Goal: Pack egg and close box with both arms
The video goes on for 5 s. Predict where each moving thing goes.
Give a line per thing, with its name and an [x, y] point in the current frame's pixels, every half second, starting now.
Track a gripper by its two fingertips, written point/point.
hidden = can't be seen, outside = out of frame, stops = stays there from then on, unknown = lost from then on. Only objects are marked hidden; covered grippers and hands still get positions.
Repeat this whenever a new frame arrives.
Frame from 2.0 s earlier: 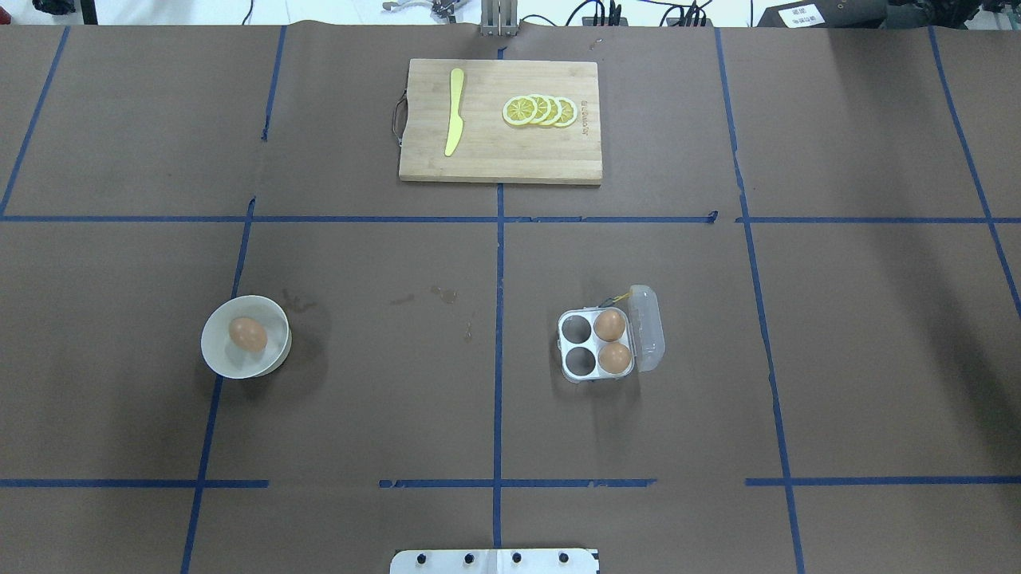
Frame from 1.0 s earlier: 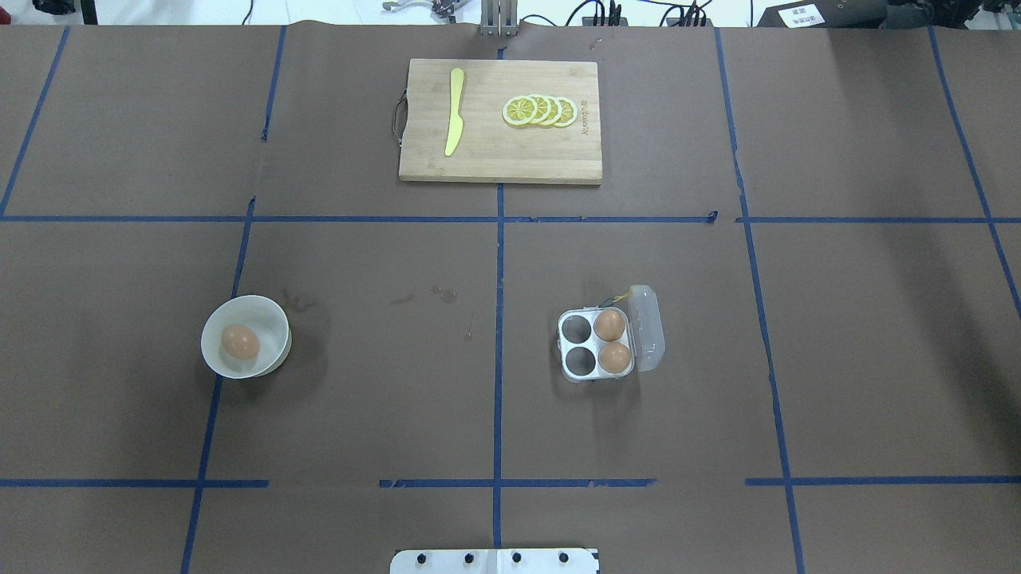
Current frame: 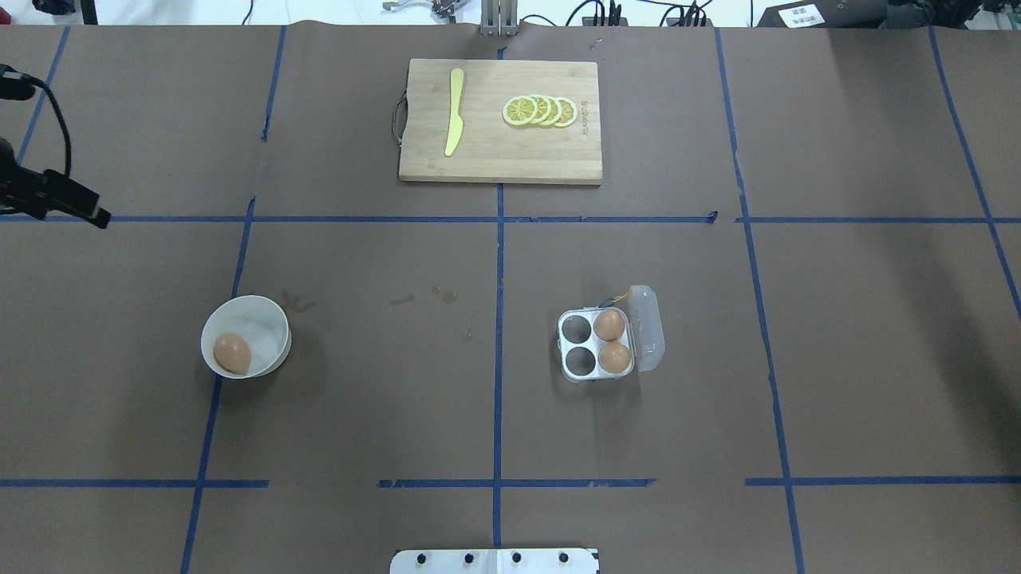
robot's left gripper: [41, 211]/[98, 220] [170, 261]/[231, 266] [208, 288]/[272, 291] [211, 311]/[276, 312] [213, 325]/[275, 326] [211, 329]/[270, 330] [212, 337]/[268, 338] [211, 344]/[266, 345] [211, 347]/[265, 349] [212, 349]/[262, 351] [218, 352]/[252, 353]

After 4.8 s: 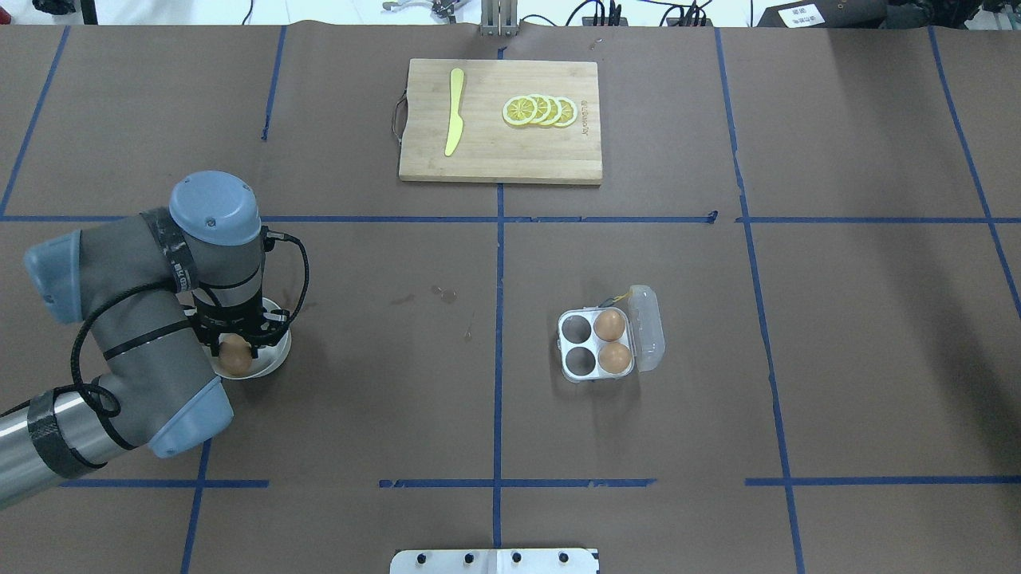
brown egg: [235, 356] [230, 351] [290, 330] [359, 306] [439, 317] [508, 341] [545, 350] [562, 348] [580, 346] [588, 342] [587, 340]
robot's left gripper: [219, 351]/[253, 353] [214, 350]/[250, 352] [239, 312]/[276, 313] [333, 291]/[369, 293] [429, 300]/[460, 310] [507, 330]/[534, 349] [536, 337]/[561, 357] [569, 339]/[593, 359] [579, 335]/[604, 356] stops

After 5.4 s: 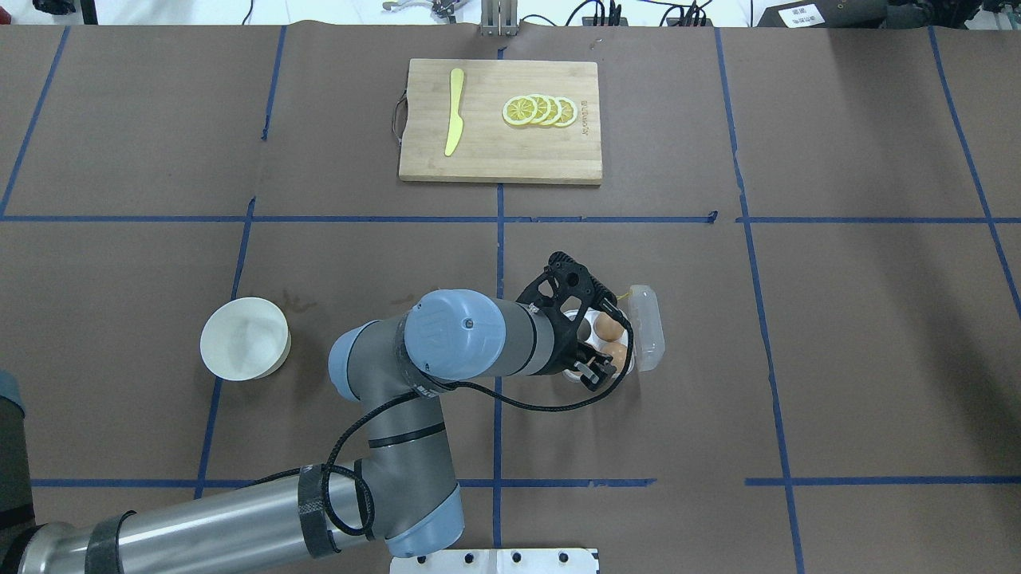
robot's left gripper: [577, 332]/[606, 359] [567, 319]/[612, 361] [458, 250]/[505, 282] [282, 180]/[335, 203] [181, 135]/[235, 162] [174, 131]/[228, 159] [158, 124]/[214, 151] [63, 110]/[121, 138] outside outside outside
robot's right gripper: outside outside [969, 209]/outside [816, 230]/[868, 238] [689, 277]/[724, 283] [610, 313]/[610, 313] [622, 261]/[622, 261] [732, 215]/[767, 222] [913, 203]/[977, 203] outside outside

